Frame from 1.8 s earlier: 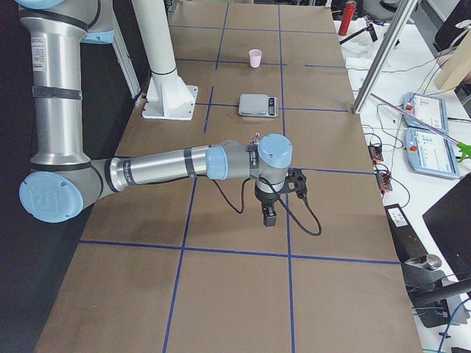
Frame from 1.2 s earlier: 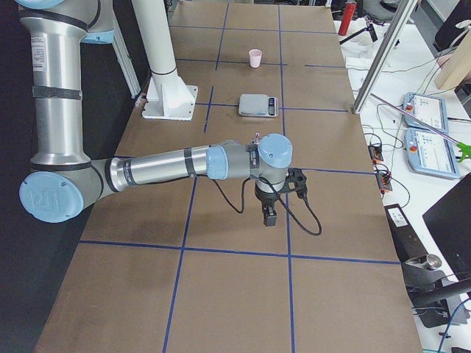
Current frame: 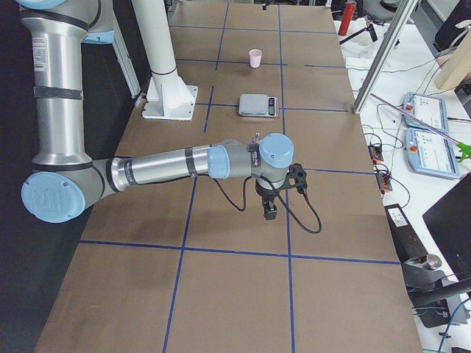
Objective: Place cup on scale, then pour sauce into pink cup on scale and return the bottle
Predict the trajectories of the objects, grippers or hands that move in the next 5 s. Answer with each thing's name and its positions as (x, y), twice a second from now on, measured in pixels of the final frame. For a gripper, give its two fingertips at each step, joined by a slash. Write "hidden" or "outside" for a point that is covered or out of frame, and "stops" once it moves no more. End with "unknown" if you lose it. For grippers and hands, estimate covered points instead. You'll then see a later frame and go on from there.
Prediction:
pink cup: (255, 58) (255, 58) (255, 58) (255, 58) (255, 58) (255, 57) (255, 64) (256, 77) (257, 91) (257, 94) (258, 94)
robot's left gripper: (268, 6)/(265, 10) (258, 28)/(257, 34) (257, 40)/(256, 46) (258, 45)/(256, 51) (256, 49)/(255, 54) (255, 54)/(255, 55) (258, 52)/(258, 52) (256, 72)/(256, 72) (257, 88)/(257, 89) stops

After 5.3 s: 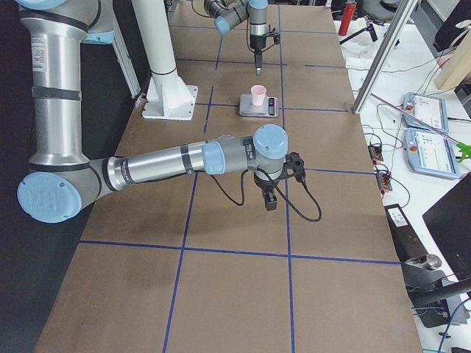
robot's left gripper: (258, 72)/(259, 78) (260, 55)/(260, 60) (261, 49)/(261, 55) (263, 47)/(263, 53) (271, 30)/(268, 37) (281, 9)/(276, 17) outside/(281, 3) outside/(281, 2) stops
robot's right gripper: (262, 182)/(268, 206) (263, 155)/(266, 178) (252, 136)/(253, 157) (236, 136)/(237, 154) (237, 143)/(239, 159) (243, 146)/(243, 162) (249, 146)/(249, 162) (249, 145)/(249, 161) (250, 149)/(250, 164) stops

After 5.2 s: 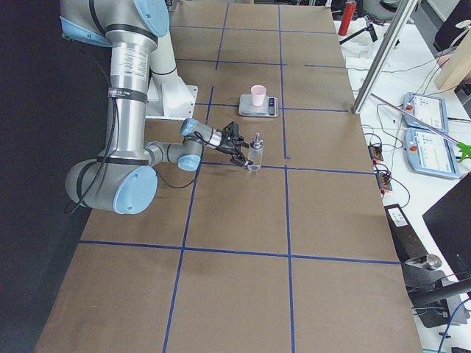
clear glass sauce bottle: (255, 154) (255, 154) (255, 154) (255, 154) (256, 152) (262, 143) (267, 133) (271, 124) (266, 114) (261, 105) (261, 103)
robot's right gripper: (252, 149)/(253, 164) (253, 150)/(253, 165) (253, 149)/(254, 163) (253, 152)/(255, 167) (255, 154)/(257, 166) (260, 152)/(262, 163) (268, 142)/(271, 150) (272, 129)/(274, 134) (266, 119)/(269, 121) (261, 114)/(263, 112) (256, 111)/(259, 108)

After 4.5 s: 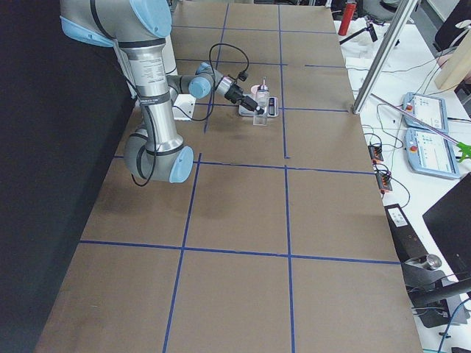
clear glass sauce bottle: (261, 104) (261, 103) (260, 102) (260, 100) (262, 99) (264, 99) (266, 99) (266, 99) (266, 100) (265, 97) (262, 92)
robot's right gripper: (260, 114)/(263, 112) (256, 111)/(259, 108) (257, 110)/(260, 105) (261, 111)/(264, 104) (263, 110)/(266, 102) (265, 109)/(268, 100) (266, 109)/(270, 98) (267, 109)/(271, 97) (267, 109)/(271, 97) (267, 106)/(271, 94) (266, 100)/(269, 90)

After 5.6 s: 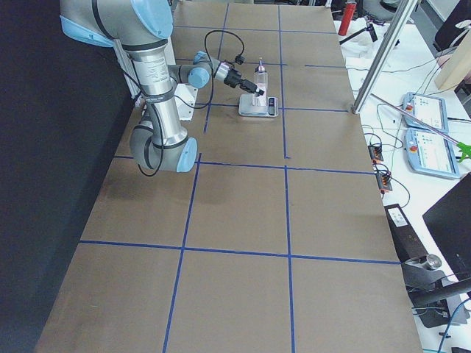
clear glass sauce bottle: (260, 85) (260, 81) (259, 96) (258, 113) (257, 126) (258, 133) (259, 140) (260, 144) stops
robot's right gripper: (261, 96)/(264, 95) (262, 88)/(263, 93) (260, 103)/(260, 112) (259, 124)/(257, 133) (258, 131)/(256, 140) (258, 139)/(256, 148) (260, 144)/(258, 154) (262, 146)/(259, 155) stops

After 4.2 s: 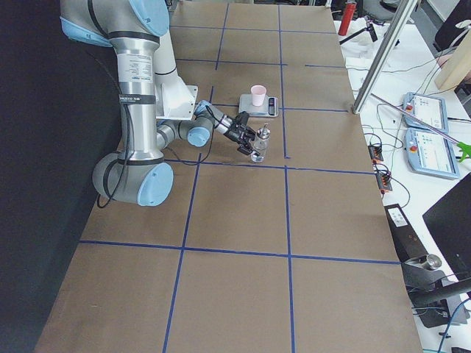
robot's right gripper: (262, 146)/(260, 155) (262, 148)/(259, 157) (262, 149)/(259, 158) (262, 149)/(259, 158) (261, 145)/(257, 159) (259, 146)/(255, 159) (252, 144)/(248, 158) (243, 147)/(240, 161) (235, 163)/(232, 177) (244, 182)/(243, 197) (257, 196)/(258, 214)

